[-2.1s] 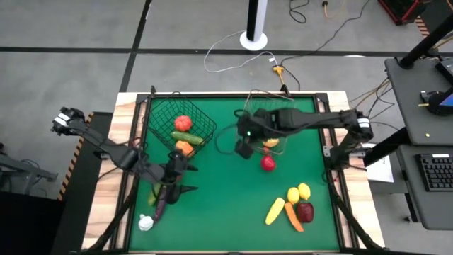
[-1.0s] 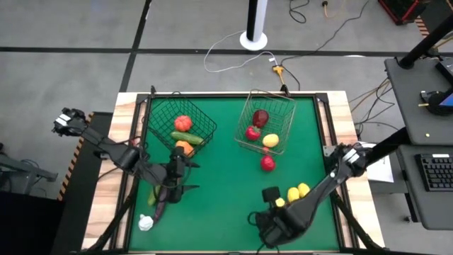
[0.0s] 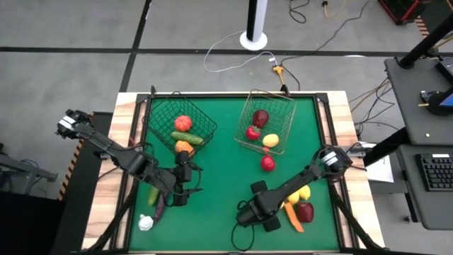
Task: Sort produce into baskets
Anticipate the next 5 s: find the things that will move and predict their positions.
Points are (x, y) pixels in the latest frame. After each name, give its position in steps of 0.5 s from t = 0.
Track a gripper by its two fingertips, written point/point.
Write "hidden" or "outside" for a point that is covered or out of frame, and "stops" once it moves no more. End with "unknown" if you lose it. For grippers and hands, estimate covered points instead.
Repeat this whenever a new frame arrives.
yellow corn cob: (275, 211) hidden (228, 196) (221, 191) (217, 188) (217, 187) (211, 173) (193, 142) hidden hidden (166, 129)
left gripper: (203, 170)/(203, 189) (202, 169)/(202, 189) (208, 179)/(204, 199) (217, 180)/(213, 200) (222, 179)/(218, 199) (220, 178)/(217, 193) (210, 167)/(212, 178) (190, 138)/(193, 148) (174, 126)/(179, 133) (164, 128)/(172, 131) (165, 126)/(176, 136)
right gripper: (270, 207)/(278, 215) (265, 207)/(271, 216) (225, 189)/(226, 200) (219, 185)/(219, 196) (215, 182)/(214, 194) (215, 181)/(214, 194) (221, 167)/(217, 184) (226, 158)/(221, 175) (227, 157)/(222, 174) (228, 157)/(222, 174) (233, 157)/(226, 172)

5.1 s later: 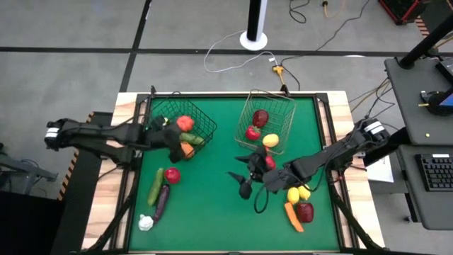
left gripper: (165, 125)/(177, 137) (182, 160)/(182, 177) (185, 164)/(190, 179) (183, 165)/(187, 180) (181, 166)/(184, 181) stops
right gripper: (234, 157)/(227, 172) (246, 159)/(239, 174) (264, 171)/(261, 188) (271, 177)/(272, 192) (278, 182)/(283, 197) (284, 187)/(293, 201) (287, 188)/(295, 202) (289, 189)/(296, 201) (280, 180)/(288, 191) (276, 155)/(281, 166) (273, 126)/(277, 138)

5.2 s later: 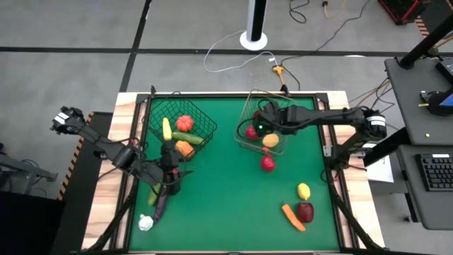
left gripper: (180, 167)/(181, 183) (177, 168)/(174, 184) (174, 169)/(166, 185) (170, 168)/(163, 184) (173, 168)/(165, 184) (174, 168)/(166, 183) (174, 168)/(166, 183) (175, 168)/(166, 183) (175, 168)/(167, 183) (175, 168)/(168, 182) (177, 169)/(171, 183)

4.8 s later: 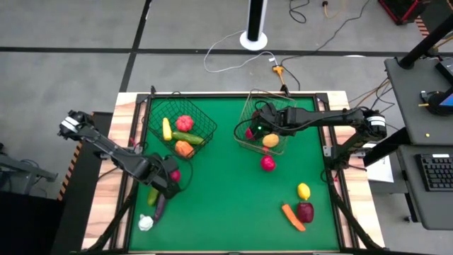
round red apple: (172, 175) (180, 177) (187, 179) (195, 181) (196, 178) (199, 172) (206, 176) (212, 177) (214, 178) (214, 175) (231, 139)
left gripper: (174, 169)/(168, 182) (181, 170)/(176, 185) (187, 171)/(183, 188) (193, 172)/(190, 191) (195, 170)/(193, 186) (197, 165)/(196, 181) (204, 168)/(202, 186) (211, 169)/(209, 186) (212, 170)/(210, 186) (214, 166)/(212, 186) (217, 168)/(212, 188)
right gripper: (273, 113)/(275, 125) (267, 120)/(267, 134) (261, 127)/(258, 143) (255, 135)/(249, 152) (239, 162)/(233, 180) (228, 172)/(224, 191) (220, 173)/(218, 194) (216, 170)/(214, 190) (216, 169)/(214, 187) (216, 166)/(214, 184) (237, 135)/(231, 148)

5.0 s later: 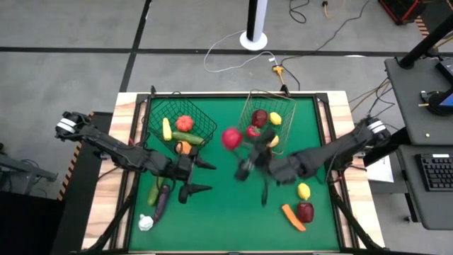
round red apple: (231, 139) hidden hidden (272, 129) stops
purple eggplant: (161, 203) (161, 203) (161, 203) (161, 203) (161, 203) (161, 204) (161, 205) (161, 205) (160, 209) (163, 191) (168, 142)
left gripper: (217, 168)/(212, 188) (209, 170)/(208, 188) (202, 171)/(203, 189) (183, 184)/(182, 198) (170, 193)/(156, 200) (169, 199)/(153, 201) (168, 201)/(155, 199) (166, 202)/(157, 199) (166, 205)/(157, 202) (169, 189)/(160, 186) (173, 141)/(164, 138)
right gripper: (237, 135)/(231, 148) (251, 128)/(246, 141) (265, 121)/(261, 134) (272, 117)/(265, 135) (271, 118)/(264, 135) stops

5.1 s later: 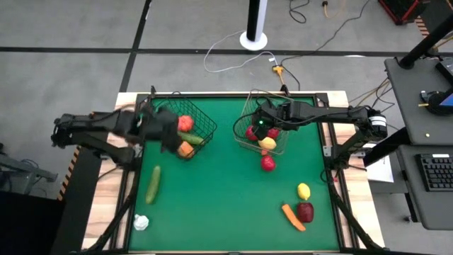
purple eggplant: (168, 132) (169, 124) (170, 118) stops
left gripper: (173, 132)/(164, 129) (174, 126)/(167, 120) (175, 122)/(169, 117) (177, 127)/(173, 133) (180, 132)/(178, 149) (184, 134)/(183, 151) (189, 135)/(189, 152) stops
right gripper: (269, 120)/(261, 137) (269, 120)/(261, 137) (269, 123)/(262, 140) (271, 137)/(265, 155) (272, 152)/(268, 169) (285, 168)/(285, 185) (294, 178)/(301, 193) (297, 182)/(307, 193) (297, 185)/(310, 193) (297, 185)/(310, 191) (297, 183)/(308, 189)

